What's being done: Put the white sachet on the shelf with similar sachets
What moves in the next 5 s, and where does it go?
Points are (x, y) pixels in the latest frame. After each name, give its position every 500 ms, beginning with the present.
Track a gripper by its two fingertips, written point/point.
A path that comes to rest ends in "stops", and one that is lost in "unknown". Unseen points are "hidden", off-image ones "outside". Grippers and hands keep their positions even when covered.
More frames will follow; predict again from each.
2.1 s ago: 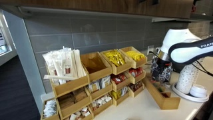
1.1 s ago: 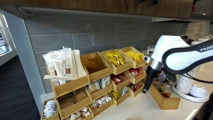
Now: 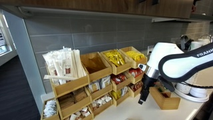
white sachet: (129, 119) (129, 119) (129, 119) (129, 119) (129, 119) (129, 119) (129, 119) (124, 118) (115, 108) (110, 101) (105, 95)
gripper: (141, 94)/(140, 103) (135, 105)/(136, 116) (134, 108)/(136, 119) (133, 110)/outside (132, 114)/outside (131, 119)/outside outside (124, 118)/(124, 118) (113, 105)/(113, 105) (112, 104)/(112, 104) (103, 95)/(103, 95)

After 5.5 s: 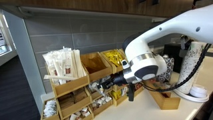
white sachet: (99, 89) (98, 86) (98, 85) (97, 86) (96, 87) (99, 94) (111, 115) (112, 118) stops
gripper: (98, 87)/(98, 87) (99, 84)/(99, 84) (98, 81)/(98, 82) (95, 82)/(95, 82) (93, 82)/(93, 82) (98, 84)/(94, 87) (100, 86)/(97, 90) (104, 90)/(99, 101) (106, 92)/(101, 103) (105, 89)/(100, 100) (110, 101)/(105, 114)

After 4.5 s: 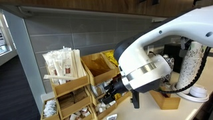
white sachet: (112, 118) (112, 118) (112, 118) (112, 118) (112, 118) (112, 118) (112, 118) (111, 119) (110, 118) (111, 116) (113, 112)
gripper: (105, 89)/(100, 101) (109, 100)/(105, 113) (119, 116)/outside outside outside (118, 119)/outside (118, 118)/outside outside outside (115, 116)/(114, 116) (117, 113)/(117, 113)

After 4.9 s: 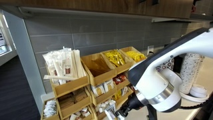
white sachet: (113, 113) (113, 108) (109, 100) (109, 90) (107, 87) (105, 88) (103, 87) (101, 88) (99, 90) stops
gripper: (116, 114)/(116, 114) (115, 107)/(115, 107) (111, 99)/(111, 99) (111, 87)/(111, 87) (109, 85)/(109, 85) (106, 85)/(106, 85) (105, 84)/(105, 84) (102, 86)/(102, 86) (103, 84)/(100, 88) (105, 84)/(100, 91) (105, 89)/(100, 97)

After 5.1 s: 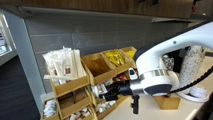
gripper: (105, 89)/(100, 97) (104, 89)/(102, 93) (104, 90)/(104, 90) (103, 91)/(103, 91) (102, 87)/(102, 88) (100, 91)/(100, 91) (101, 91)/(101, 91) (102, 89)/(102, 89) (103, 90)/(103, 90) (105, 89)/(102, 92) (109, 86)/(102, 95)

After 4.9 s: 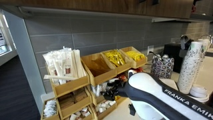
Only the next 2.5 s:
gripper: (108, 86)/(102, 94) (110, 87)/(103, 97) (117, 84)/(110, 92) (120, 81)/(115, 88) (122, 80)/(119, 87) (131, 77)/(131, 85)

